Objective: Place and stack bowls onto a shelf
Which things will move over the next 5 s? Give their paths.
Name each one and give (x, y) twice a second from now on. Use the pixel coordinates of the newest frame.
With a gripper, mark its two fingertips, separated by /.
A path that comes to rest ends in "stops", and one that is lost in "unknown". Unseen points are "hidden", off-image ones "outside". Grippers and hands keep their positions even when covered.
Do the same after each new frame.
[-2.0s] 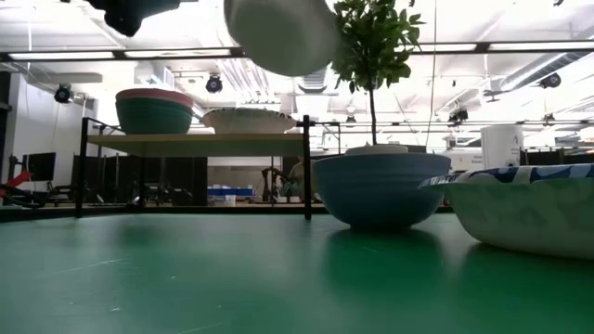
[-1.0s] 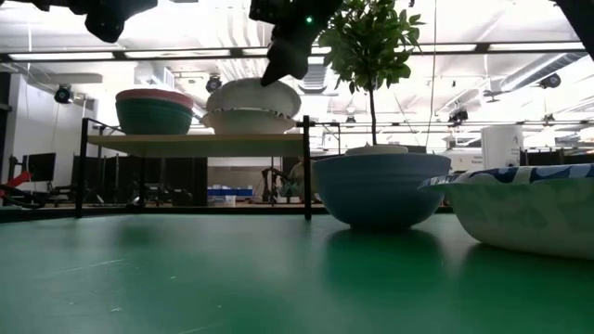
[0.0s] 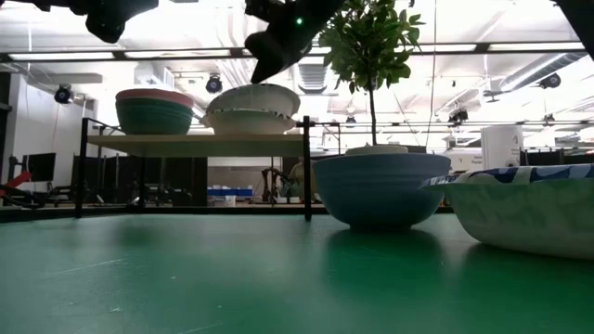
patterned paper bowl: (252, 105) (252, 108) (251, 112) (250, 113) (249, 116) stops
blue bowl: (381, 190) (381, 190) (381, 190) (381, 190) (381, 190) (381, 190) (381, 190) (381, 190) (376, 189) (363, 187) (350, 186)
robot's left gripper: outside outside outside outside outside (162, 4)/outside outside (275, 8)/outside (332, 88)/(324, 84) (351, 148)/(345, 153) (344, 168)/(344, 169)
robot's right gripper: (256, 80)/(257, 80) (248, 82)/(248, 82) (247, 88)/(248, 88) (268, 69)/(268, 69) (274, 97)/(274, 97) (285, 66)/(285, 66) (367, 45)/(367, 45) (401, 41)/(401, 41) (408, 30)/(408, 30) stops

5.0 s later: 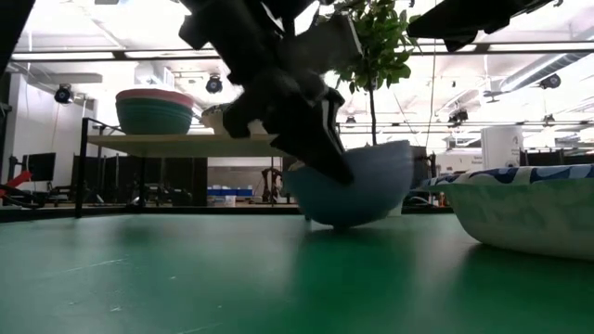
blue bowl: (350, 186) (279, 120) (207, 54) (157, 30) (157, 50) (159, 72) (158, 87) (158, 94) stops
robot's left gripper: (344, 168)/(344, 169) (299, 46)/(299, 46) outside (160, 21)/(160, 21) (165, 38)/(165, 38) (164, 67)/(164, 67) (167, 81)/(167, 81) (166, 74)/(166, 74) (179, 43)/(181, 42) (175, 75)/(176, 75) (172, 63)/(173, 63)

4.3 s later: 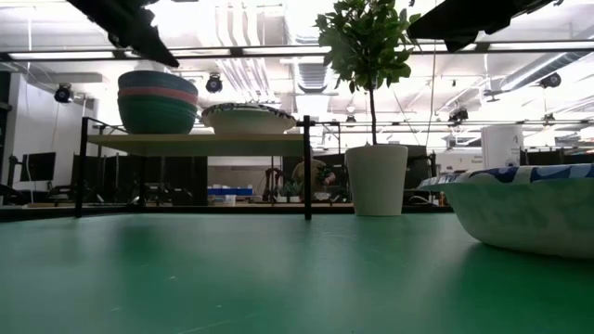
patterned paper bowl: (525, 210) (525, 210) (525, 210) (525, 210) (525, 210) (525, 210) (525, 210) (525, 210) (523, 210) (515, 204) (448, 159)
robot's left gripper: (175, 63)/(176, 62) (174, 78)/(175, 78) (137, 61)/(140, 62) (138, 80)/(140, 81) (134, 88)/(136, 89) (168, 68)/(170, 67) (181, 24)/(180, 20) outside outside outside outside
robot's right gripper: (410, 31)/(410, 31) (410, 31)/(410, 31) (410, 31)/(410, 31) (410, 31)/(410, 31) (410, 31)/(410, 31) (410, 31)/(410, 31) (397, 38)/(397, 38) (437, 103)/(436, 104) (472, 185)/(449, 183) (473, 213)/(462, 212) (404, 137)/(403, 137)

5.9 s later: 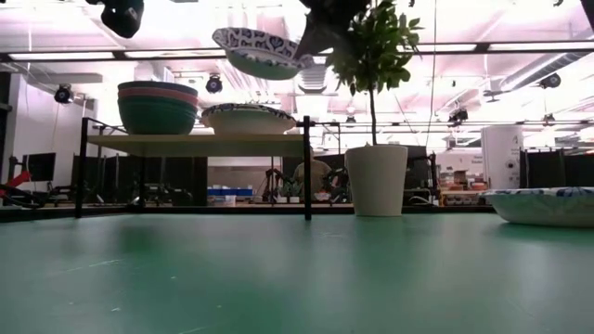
patterned paper bowl: (261, 54) (259, 64) (253, 86) (249, 104) (249, 110) stops
robot's right gripper: (298, 54)/(298, 54) (295, 62)/(296, 62) (289, 72)/(289, 72) (284, 72)/(292, 75) (273, 58)/(281, 61) (312, 36)/(318, 42) (417, 47)/(426, 55) outside outside outside outside

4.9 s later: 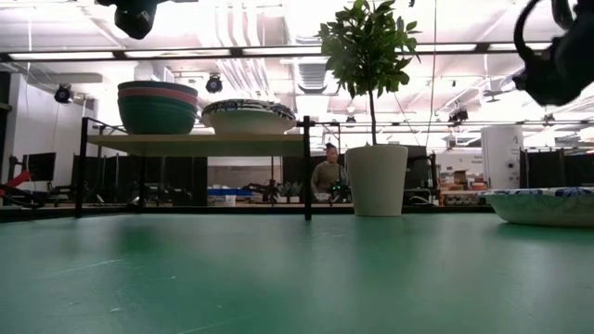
red bowl: hidden hidden (300, 50) (284, 33) (287, 26) (288, 28) (275, 26) (272, 26) (262, 26) (205, 26) (160, 37)
robot's left gripper: outside outside outside outside outside outside outside outside outside outside (168, 26)/(168, 26)

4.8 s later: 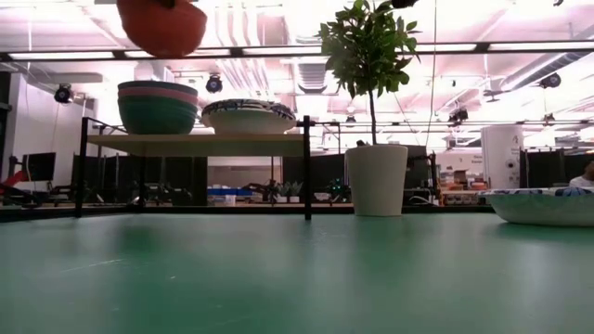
red bowl: (162, 27) (159, 51) (159, 67) (159, 75) (159, 77) (159, 80) (159, 83) (159, 85) stops
robot's left gripper: (171, 6)/(171, 6) (172, 37)/(172, 37) (176, 48)/(176, 48) (175, 62)/(177, 62) (179, 34)/(181, 34) (170, 60)/(172, 59) (159, 36)/(161, 35) (143, 62)/(145, 62) (143, 61)/(146, 61) (140, 63)/(142, 63) (138, 64)/(140, 64)

